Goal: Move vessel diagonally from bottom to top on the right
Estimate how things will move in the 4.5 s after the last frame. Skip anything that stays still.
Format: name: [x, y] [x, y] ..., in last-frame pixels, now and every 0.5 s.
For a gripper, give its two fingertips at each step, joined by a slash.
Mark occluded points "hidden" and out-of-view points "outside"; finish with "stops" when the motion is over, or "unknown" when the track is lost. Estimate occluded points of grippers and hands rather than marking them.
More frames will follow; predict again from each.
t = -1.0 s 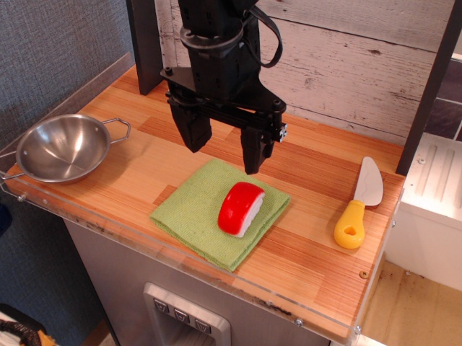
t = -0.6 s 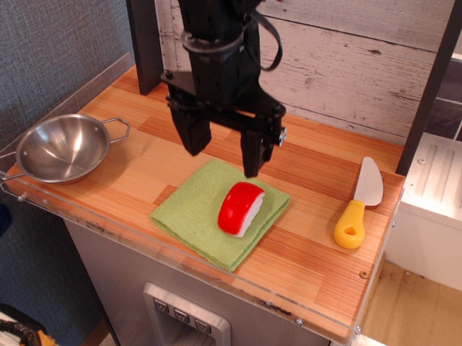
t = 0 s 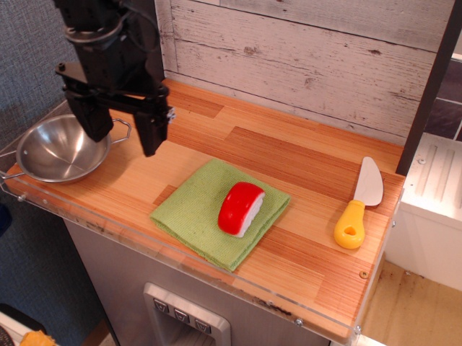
steel bowl with two handles: [64, 149] [64, 149] [64, 149] [64, 150] [90, 147] [156, 137] [221, 128] [275, 123] [283, 138] [282, 139]
black robot gripper: [98, 140]/[149, 155] [68, 152]/[115, 169] [60, 162]/[104, 179] [70, 171]/[102, 185] [106, 170]/[124, 181] [171, 155]/[186, 164] [236, 139]/[247, 148] [290, 132]/[300, 140] [298, 158]/[315, 169] [282, 118]/[326, 141]

